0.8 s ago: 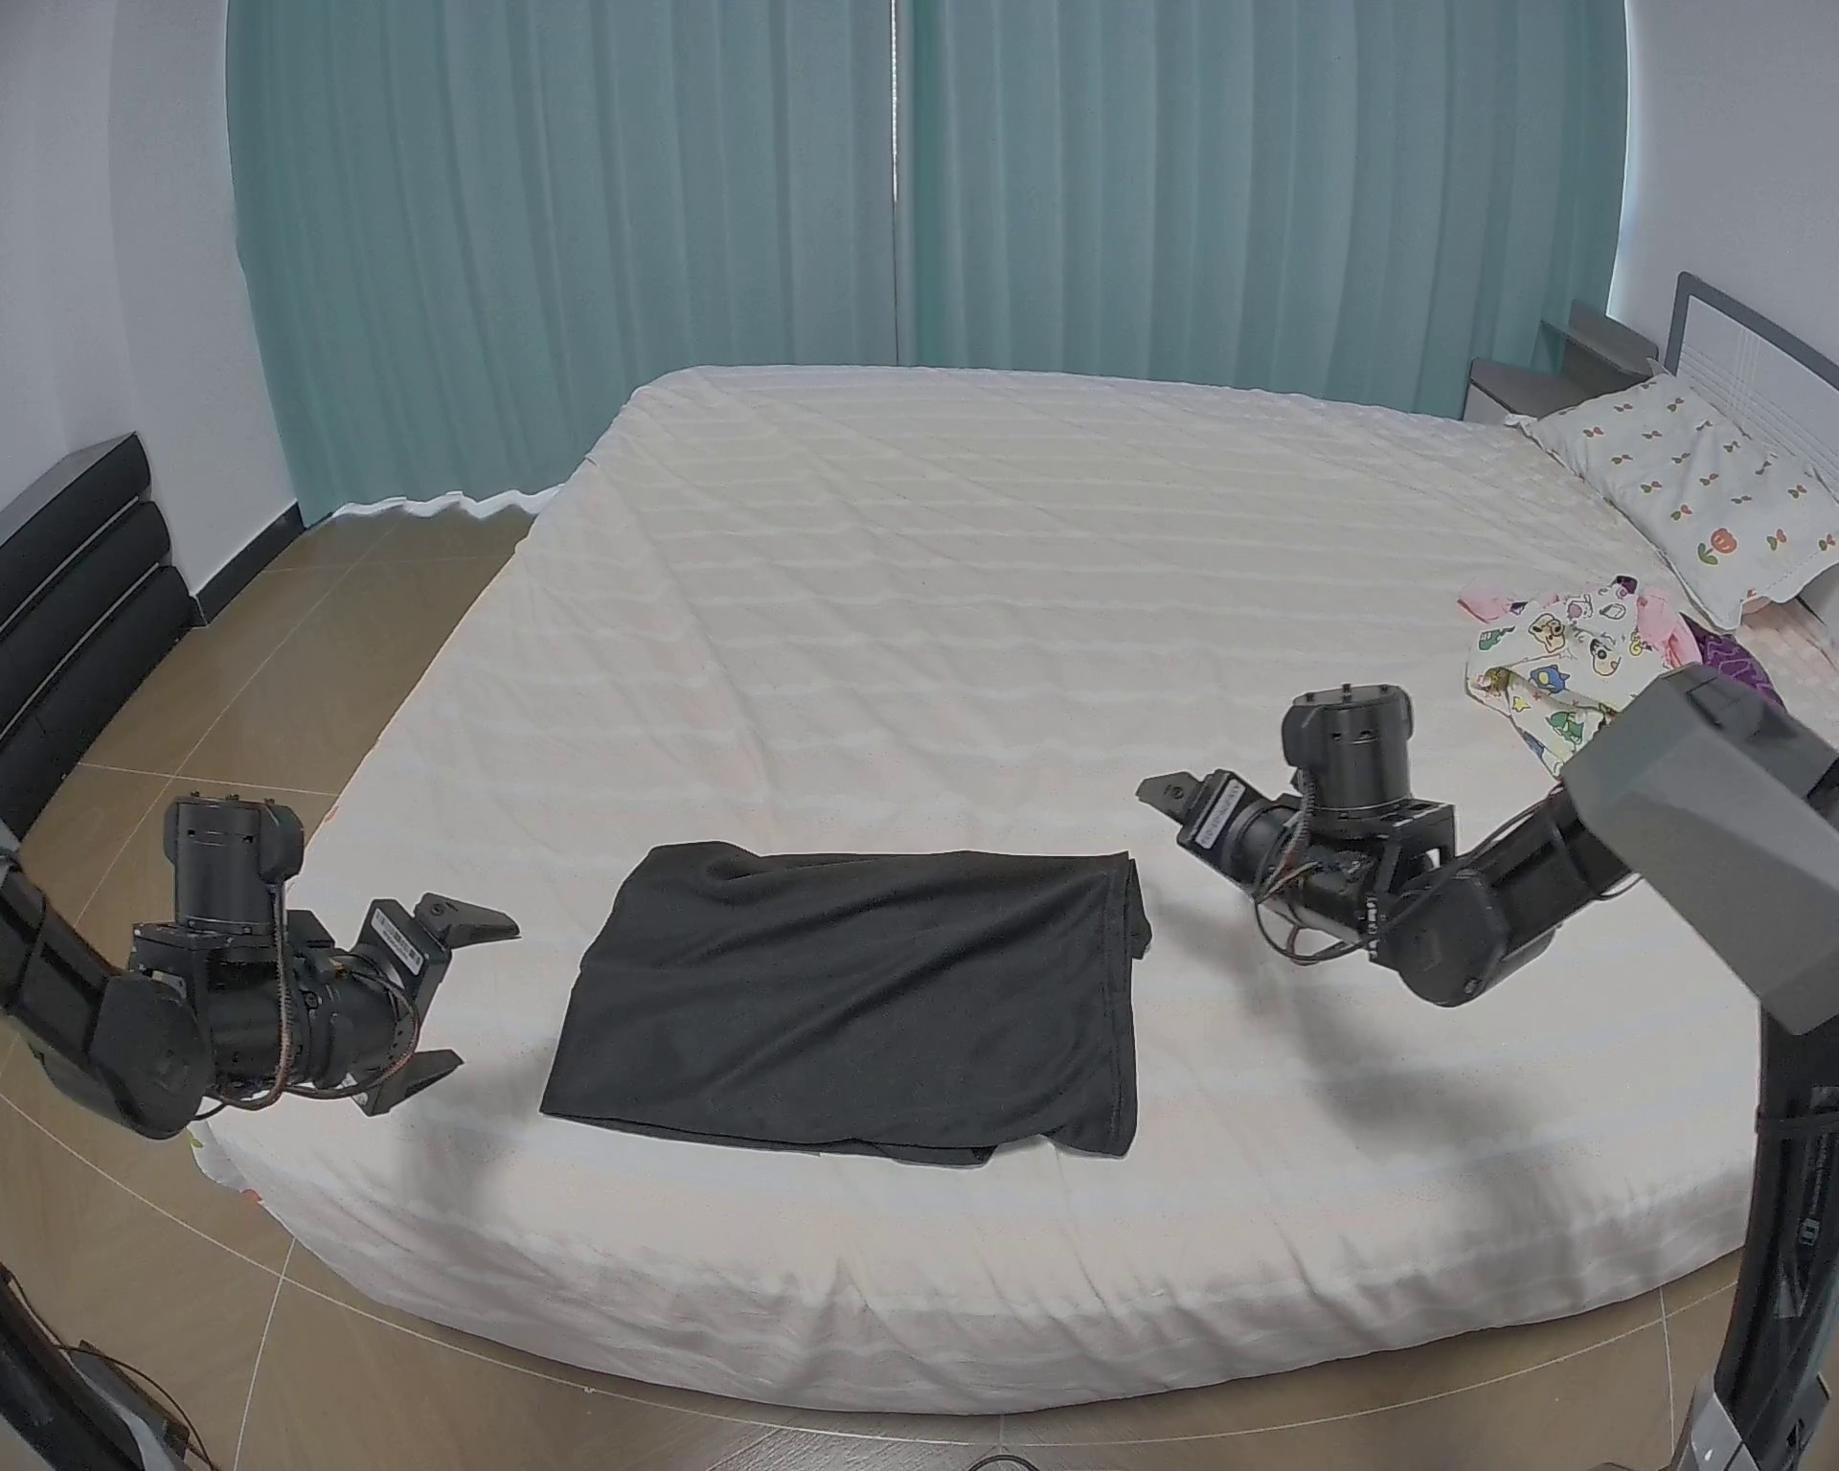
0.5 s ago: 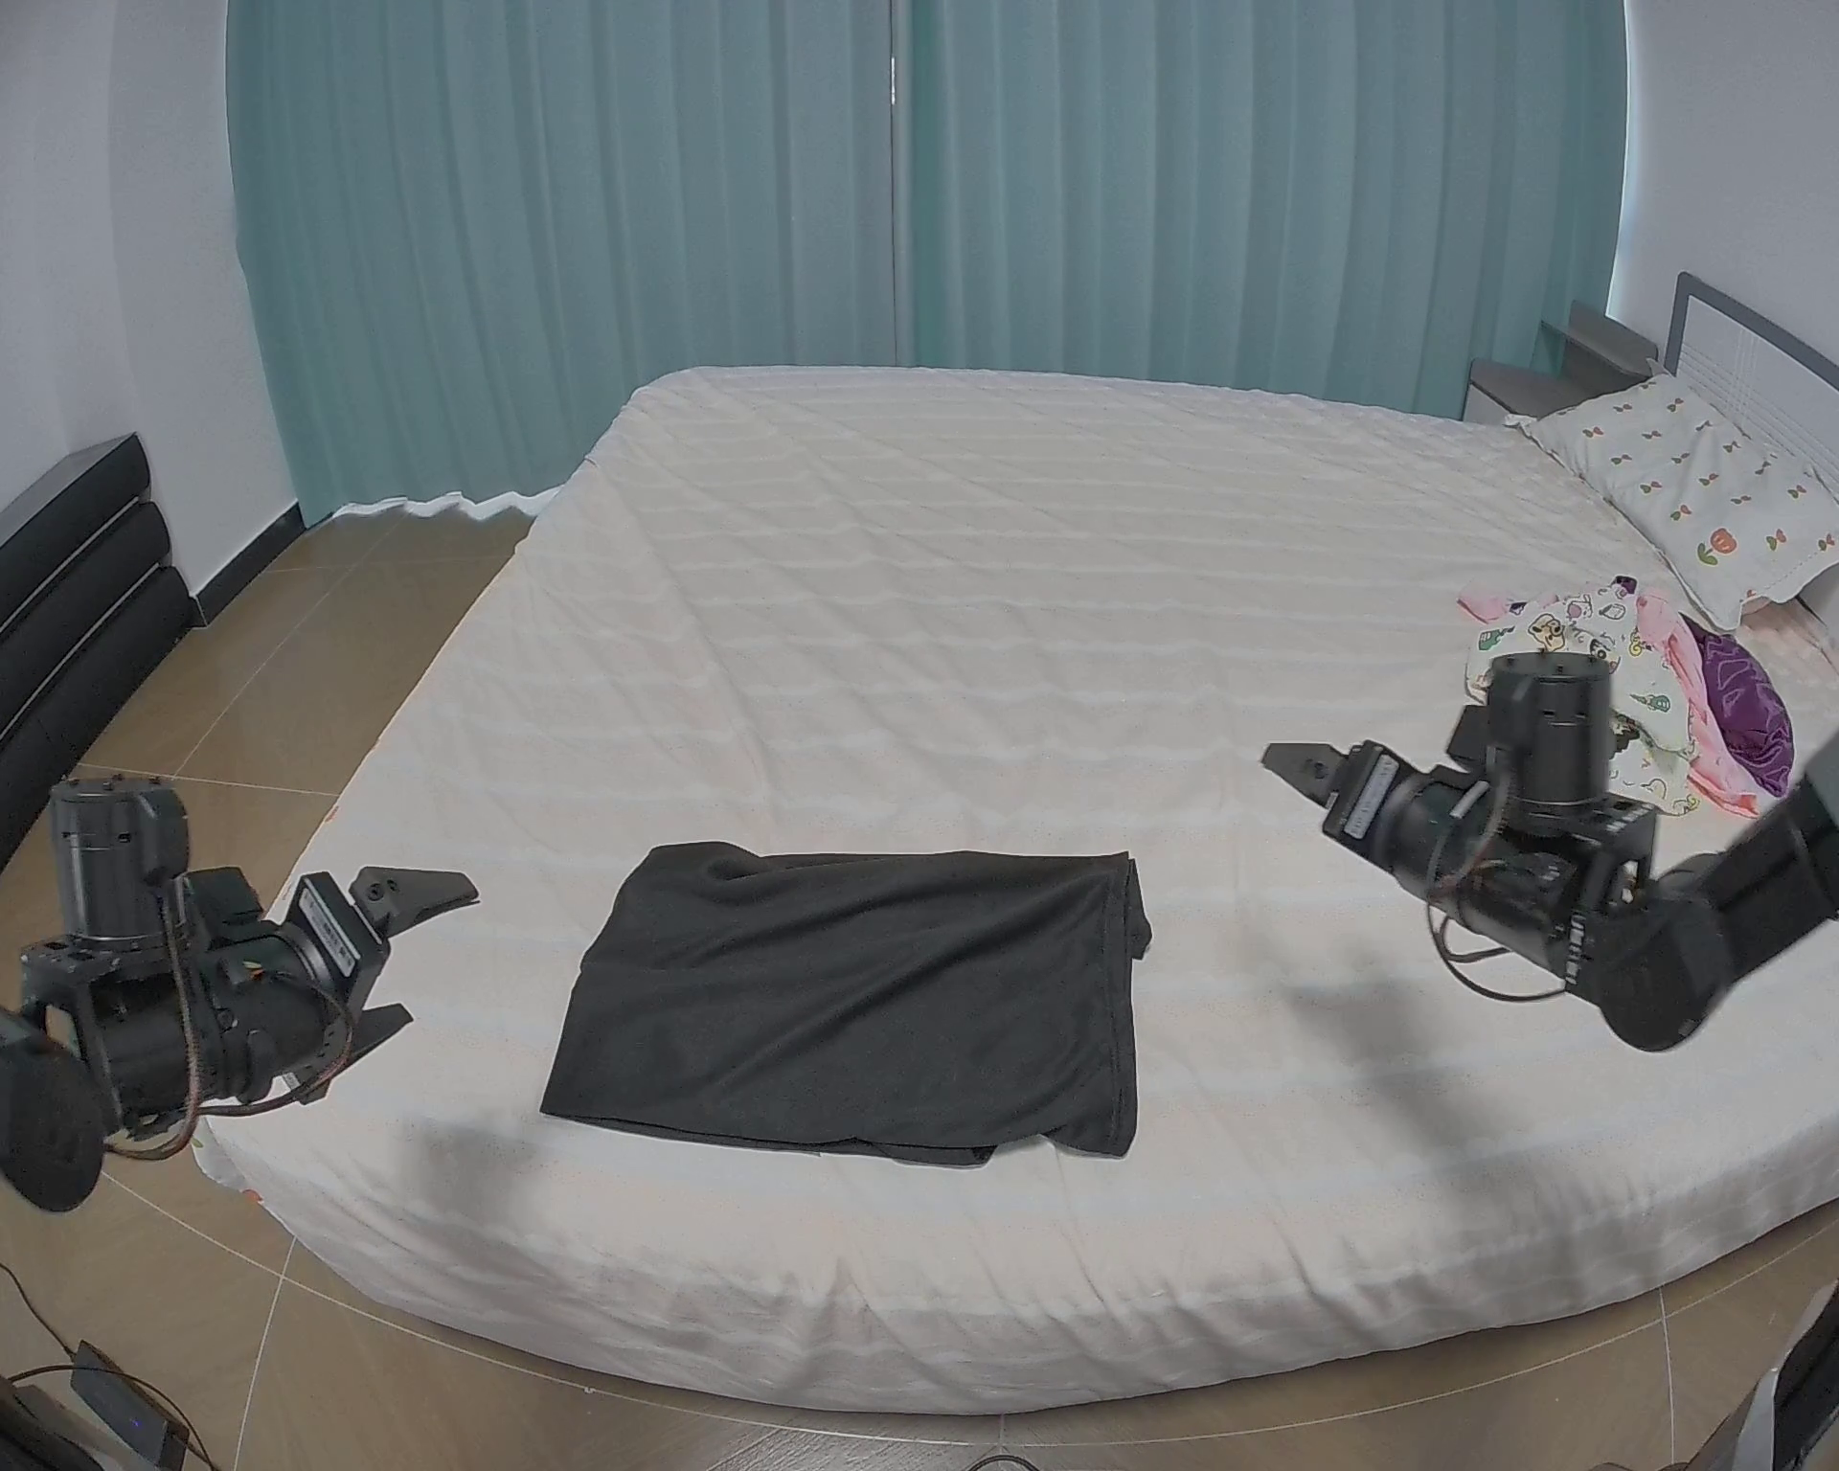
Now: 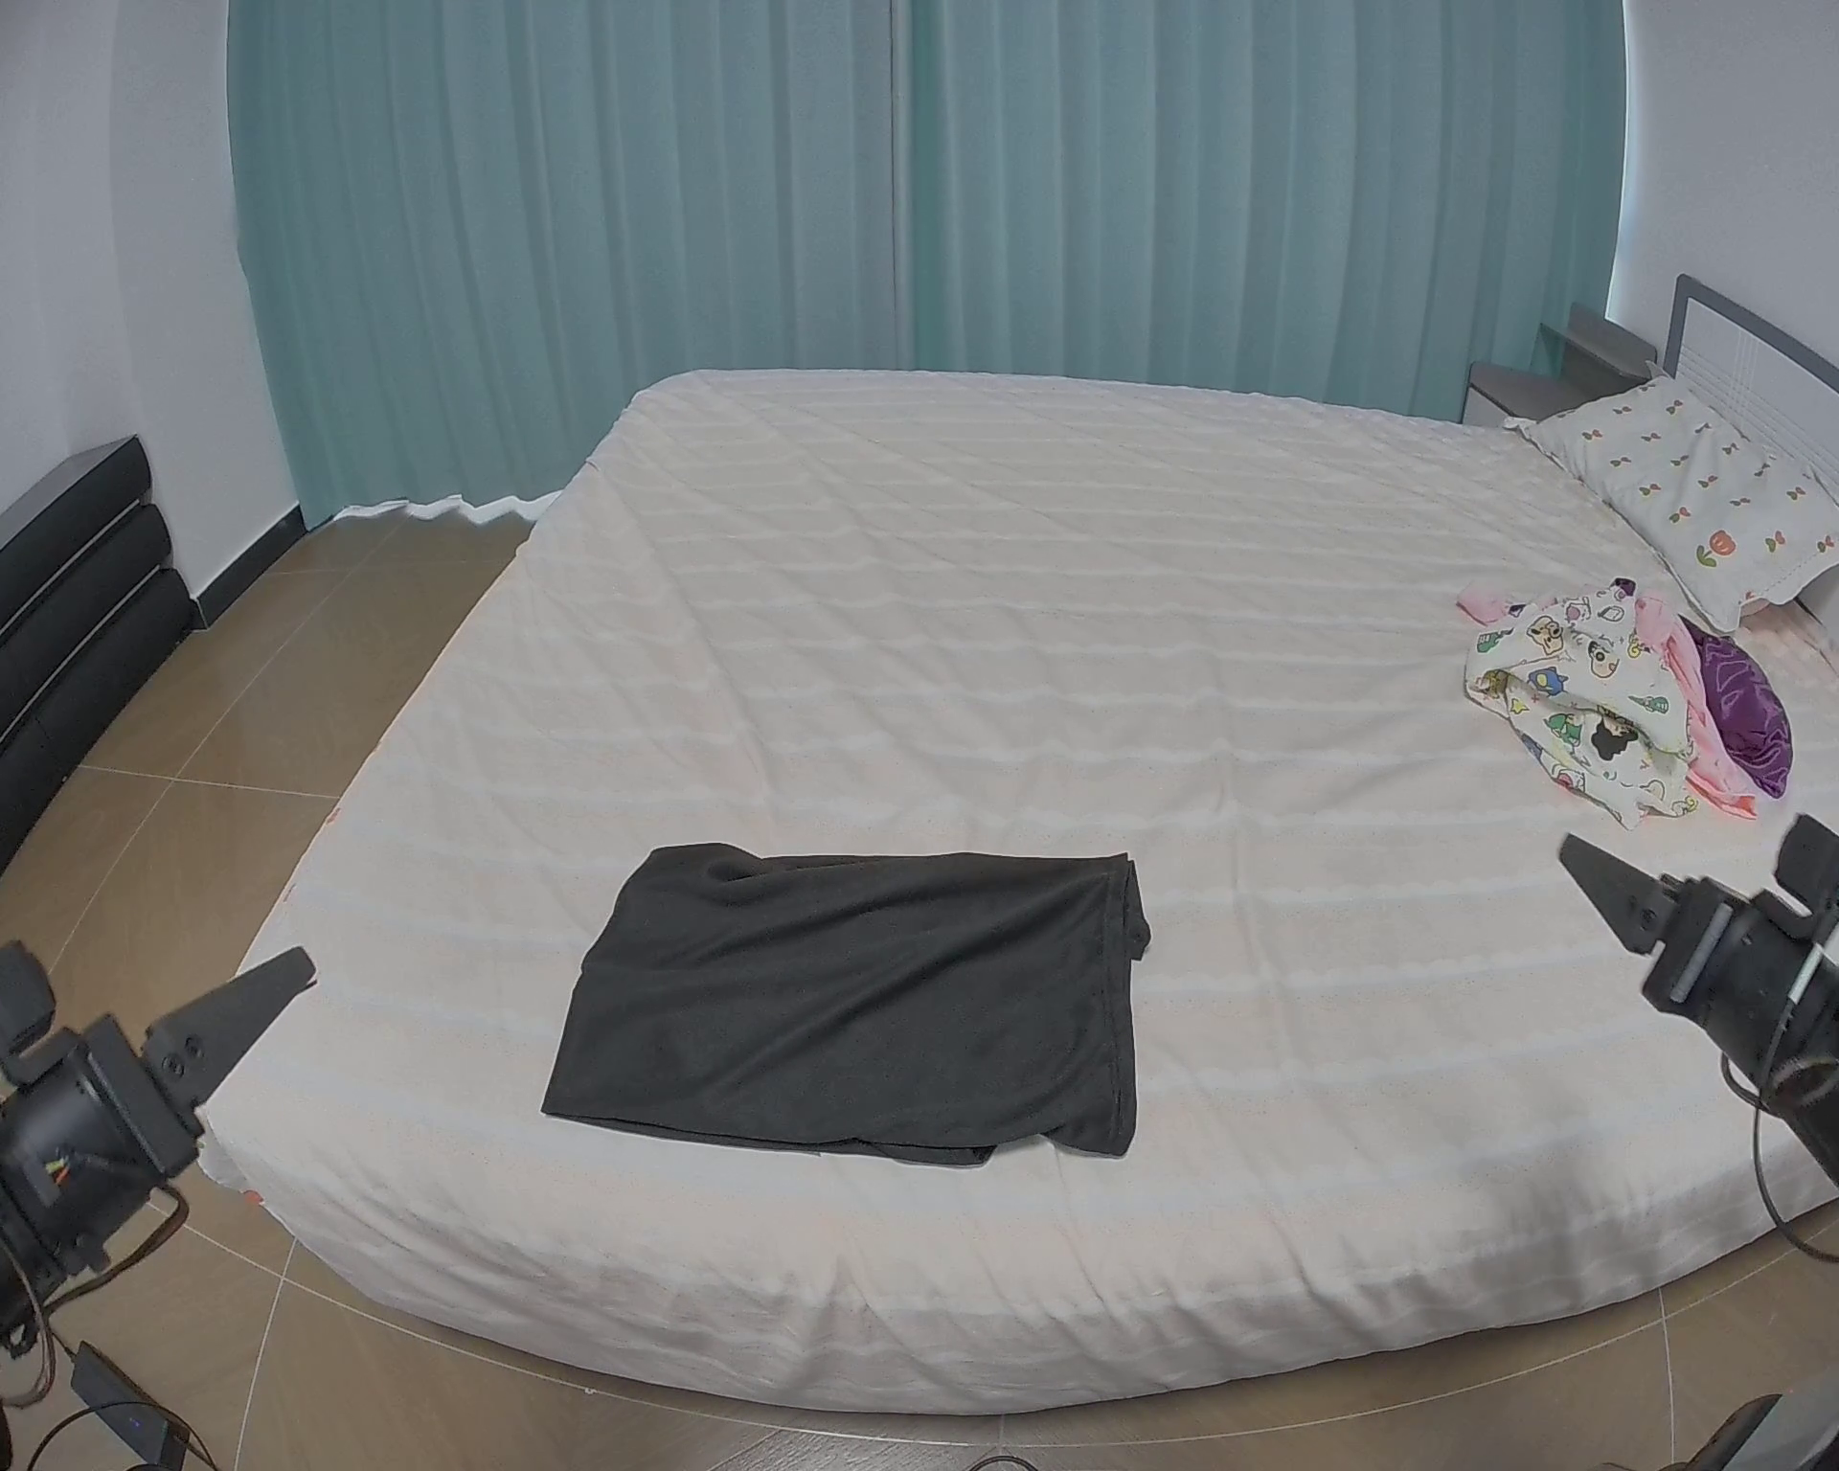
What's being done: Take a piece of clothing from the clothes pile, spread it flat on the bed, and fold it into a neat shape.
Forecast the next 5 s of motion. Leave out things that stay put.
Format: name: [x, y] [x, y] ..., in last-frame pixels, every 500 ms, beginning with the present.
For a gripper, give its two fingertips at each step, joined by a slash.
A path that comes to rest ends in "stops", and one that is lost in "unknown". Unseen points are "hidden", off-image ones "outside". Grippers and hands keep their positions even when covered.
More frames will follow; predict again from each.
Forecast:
robot's left gripper: [243, 1011]/[304, 960] [106, 1093]/[173, 1129] [105, 1219]/[223, 1296] [95, 1212]/[230, 1309] [90, 1223]/[222, 1299] stops
robot's right gripper: [1579, 835]/[1669, 877] [1736, 1055]/[1807, 1050] [1758, 1191]/[1836, 1153] [1749, 1217]/outside [1751, 1216]/outside [1759, 1206]/outside [1756, 1211]/[1837, 1154] [1733, 1238]/[1834, 1148] [1731, 1239]/[1837, 1144] [1741, 1230]/[1822, 1160] [1754, 1213]/outside

